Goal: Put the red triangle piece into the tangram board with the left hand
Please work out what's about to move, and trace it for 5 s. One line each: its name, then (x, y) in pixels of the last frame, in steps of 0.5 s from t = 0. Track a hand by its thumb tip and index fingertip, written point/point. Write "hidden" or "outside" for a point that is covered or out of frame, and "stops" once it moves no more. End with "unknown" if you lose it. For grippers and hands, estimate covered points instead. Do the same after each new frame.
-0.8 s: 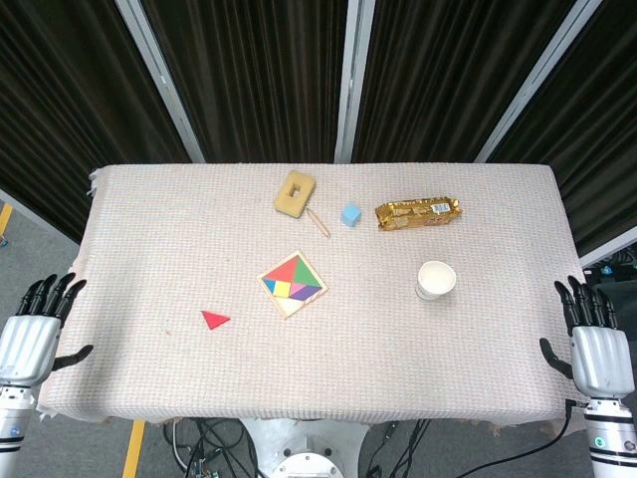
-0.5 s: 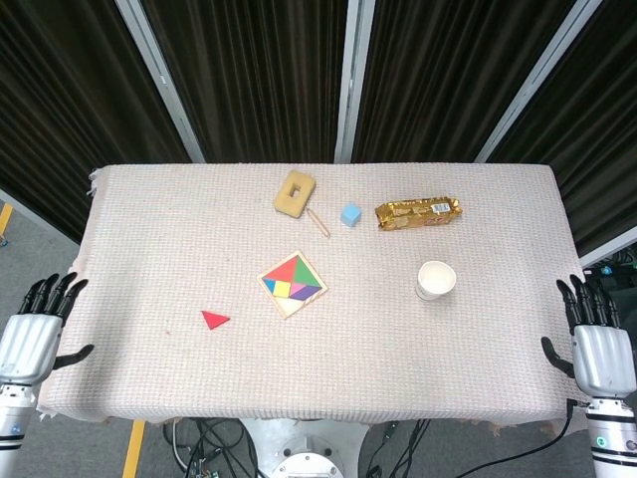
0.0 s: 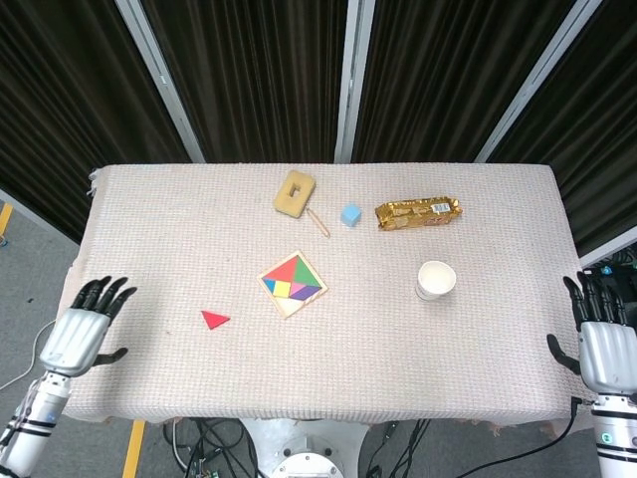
red triangle piece: (214, 319) (214, 319) (214, 319) (214, 319) (214, 319) (215, 319) (216, 319) (217, 317) (237, 310) (270, 306) (281, 303)
left robot hand: (126, 351)/(135, 289) (173, 351)/(190, 296) (196, 343)/(214, 297) (204, 338)/(219, 299) (207, 333)/(219, 303) (209, 331)/(219, 307) (211, 330)/(220, 309) (213, 328)/(221, 308) (233, 321)/(240, 301) (265, 317)/(275, 298) (277, 315)/(286, 295)
right robot hand: (549, 336)/(565, 278) (552, 326)/(569, 267) (547, 328)/(561, 270) (545, 330)/(558, 272) (545, 330)/(558, 273) (544, 331)/(557, 273) (545, 332)/(558, 274) (547, 332)/(559, 274) (548, 327)/(563, 269) (552, 324)/(570, 267) (554, 324)/(574, 268)

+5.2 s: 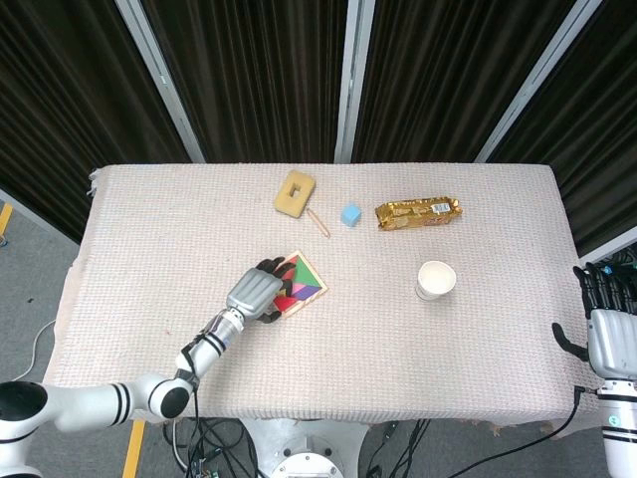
left robot hand: (280, 314)/(289, 294) (281, 312)/(288, 292) (284, 315)/(291, 295) (286, 315)/(293, 294) (286, 315)/(297, 287) (291, 316)/(307, 277) (299, 314)/(316, 271) (299, 310)/(315, 268) (293, 308)/(308, 265) (284, 303)/(298, 260) (226, 309)/(235, 263)

